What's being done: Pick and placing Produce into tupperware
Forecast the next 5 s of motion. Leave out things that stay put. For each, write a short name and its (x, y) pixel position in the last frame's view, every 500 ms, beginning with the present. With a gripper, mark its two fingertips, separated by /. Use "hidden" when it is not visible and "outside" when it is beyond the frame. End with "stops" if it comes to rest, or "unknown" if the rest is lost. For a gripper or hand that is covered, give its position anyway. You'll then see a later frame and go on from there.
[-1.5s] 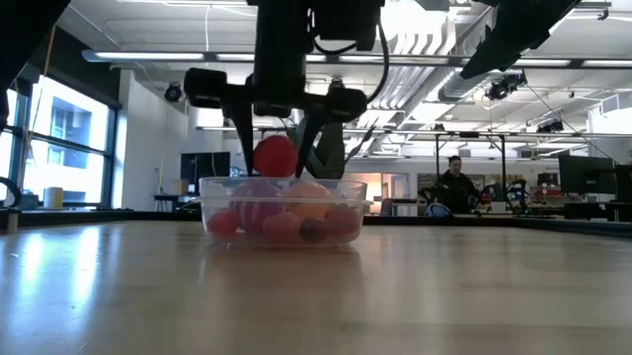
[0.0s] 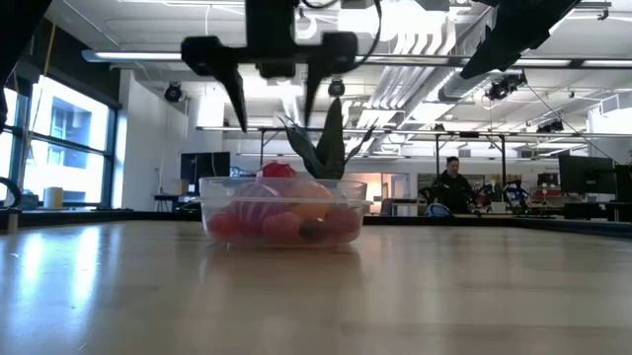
robot's left gripper: (251, 135)/(304, 133) (272, 90)/(287, 91) (304, 86)/(310, 84) (308, 47)/(308, 46) outside (169, 2)/(169, 2) (141, 27)/(141, 27) (141, 28)/(141, 27) (149, 61)/(149, 61) (157, 72)/(157, 71) (157, 71)/(157, 71)
robot's right gripper: (464, 75)/(463, 77) (464, 75)/(463, 77) (464, 75)/(463, 77) (465, 75)/(463, 78) (465, 75)/(463, 77) (444, 49)/(443, 53) (432, 26)/(431, 31) (432, 26)/(431, 31) (431, 16)/(429, 21) outside outside

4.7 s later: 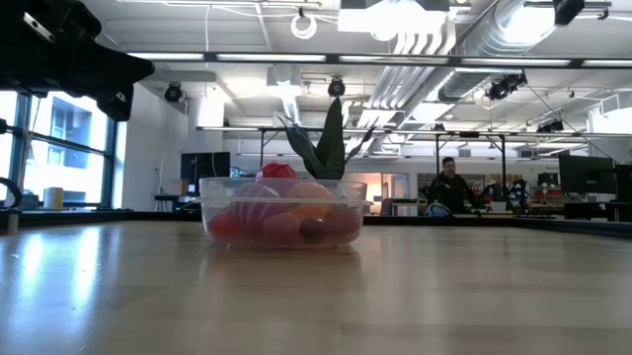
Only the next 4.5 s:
robot's right gripper: outside (505, 15)/(505, 15) (505, 73)/(505, 73) (507, 99)/(507, 99) stops

